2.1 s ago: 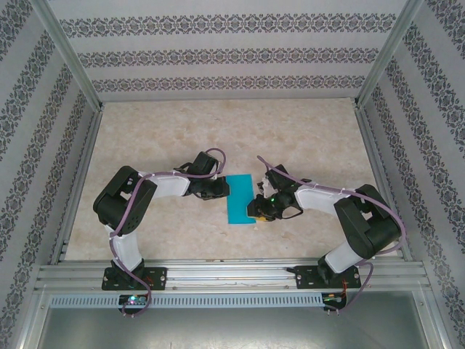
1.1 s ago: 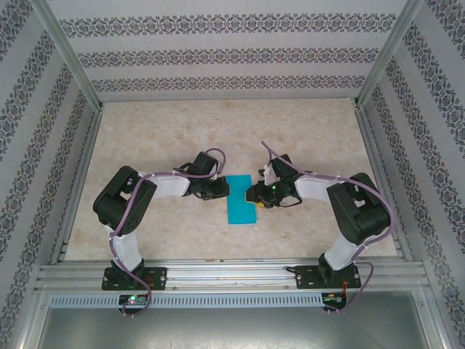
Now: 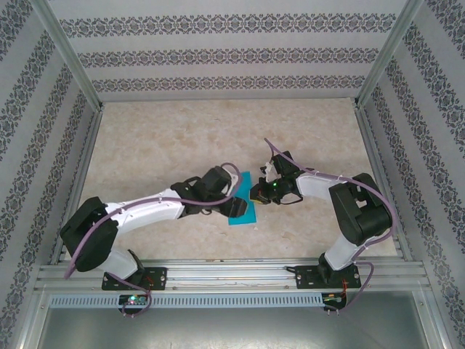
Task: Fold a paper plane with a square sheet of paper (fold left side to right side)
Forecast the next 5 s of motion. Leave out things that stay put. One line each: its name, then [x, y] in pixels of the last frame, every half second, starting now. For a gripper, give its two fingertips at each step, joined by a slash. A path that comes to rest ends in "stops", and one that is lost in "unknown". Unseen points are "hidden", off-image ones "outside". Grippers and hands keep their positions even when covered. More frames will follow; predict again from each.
robot's left gripper: [232, 202]/[244, 208] [243, 213]/[258, 227] [244, 212]/[253, 223] [248, 216]/[249, 218] [245, 216]/[245, 216] [245, 215]/[245, 215] [242, 215]/[243, 216] [239, 214]/[240, 214] [236, 212]/[236, 212] [233, 209]/[234, 209] [233, 209]/[233, 209]
robot's right gripper: [249, 199]/[250, 199] [250, 201]/[250, 201] [250, 201]/[250, 201] [249, 198]/[251, 200] [258, 186]/[264, 189] [259, 215]/[259, 215] [252, 223]/[252, 223] stops

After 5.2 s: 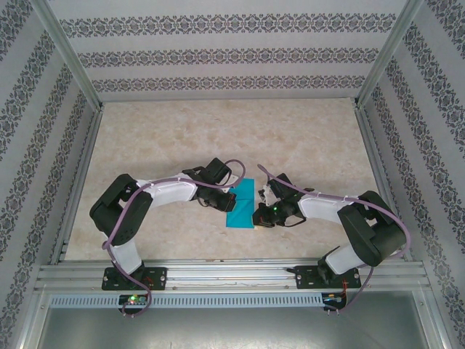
robot's left gripper: [232, 207]/[232, 208] [232, 207]/[232, 207] [232, 208]/[232, 209] [232, 209]/[232, 209] [232, 209]/[232, 209] [232, 209]/[232, 209] [232, 209]/[232, 209] [229, 204]/[234, 206] [229, 212]/[231, 212] [235, 219]/[237, 219] [231, 222]/[233, 222]
robot's right gripper: [253, 224]/[254, 224] [253, 224]/[254, 224] [253, 224]/[254, 224] [248, 210]/[249, 210] [240, 210]/[240, 210] stops

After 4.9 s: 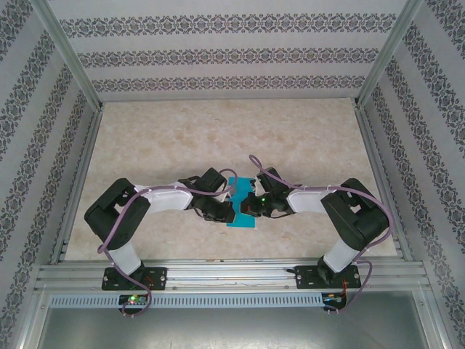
robot's left gripper: [232, 222]/[234, 222] [231, 223]/[232, 223] [231, 223]/[231, 223] [231, 223]/[231, 223] [231, 223]/[231, 223] [232, 222]/[232, 222] [233, 221]/[233, 221] [233, 221]/[233, 221] [234, 220]/[235, 220] [243, 211]/[243, 211] [243, 214]/[243, 214]
robot's right gripper: [241, 211]/[241, 212] [241, 212]/[241, 212] [241, 211]/[241, 211] [237, 210]/[237, 210] [238, 214]/[238, 214] [243, 209]/[244, 209] [254, 200]/[254, 200] [253, 191]/[253, 192] [250, 201]/[250, 201] stops

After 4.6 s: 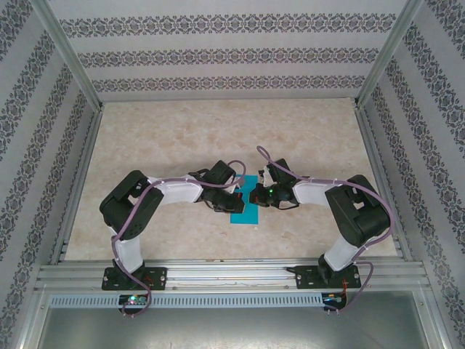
blue folded paper: [244, 199] [244, 199] [244, 199] [245, 199] [246, 198] [246, 198] [246, 198] [247, 196] [247, 193] [248, 174] [245, 154]
robot's left gripper: [243, 212]/[243, 212] [242, 215]/[242, 215] [239, 217]/[239, 217] [233, 221]/[233, 221] [225, 221]/[230, 222] [232, 202]/[239, 203] [237, 200]/[237, 200] [235, 198]/[235, 198] [232, 197]/[235, 197] [207, 174]/[222, 175] [217, 161]/[224, 162]
robot's right gripper: [250, 201]/[251, 201] [251, 201]/[251, 201] [251, 201]/[251, 201] [251, 201]/[251, 201] [252, 196]/[255, 197] [256, 189]/[270, 193] [257, 197]/[268, 199] [248, 197]/[257, 200] [244, 196]/[246, 196] [249, 174]/[249, 174] [247, 157]/[247, 157]

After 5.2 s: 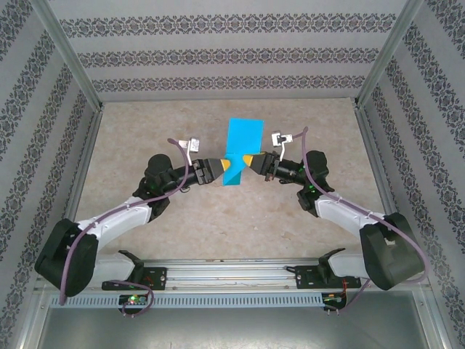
blue folded paper: [242, 151] [241, 153] [234, 157] [221, 166] [209, 184] [217, 201] [229, 204] stops
robot's left gripper: [223, 163]/[229, 163] [231, 164]/[233, 164] [229, 165]/[230, 165] [216, 183]/[216, 183] [204, 194]/[205, 194] [221, 207]/[221, 207] [239, 206]/[251, 207] [222, 184]/[233, 182] [205, 188]/[214, 185] [207, 191]/[215, 188] [212, 199]/[219, 197]
robot's right gripper: [244, 157]/[244, 157] [241, 156]/[241, 156] [250, 156]/[252, 155] [274, 169]/[287, 170] [289, 176]/[310, 180] [292, 178]/[312, 182] [286, 182]/[304, 187] [263, 193]/[267, 195] [242, 204]/[242, 204] stops

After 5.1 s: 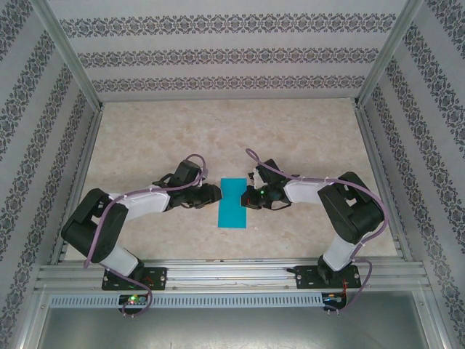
robot's left gripper: [215, 200]/[221, 197] [217, 207]/[224, 205] [217, 209]/[224, 207] [219, 209]/[226, 207] [219, 209]/[227, 206] [226, 206]/[234, 203] [223, 203]/[231, 199] [223, 201]/[229, 198] [225, 200]/[225, 199] stops
robot's right gripper: [242, 205]/[242, 205] [242, 205]/[242, 205] [241, 205]/[242, 205] [241, 205]/[242, 205] [241, 205]/[242, 205] [241, 205]/[242, 205] [241, 205]/[242, 205] [241, 205]/[242, 205] [241, 196]/[247, 196] [239, 209]/[252, 200] [230, 229]/[240, 213]

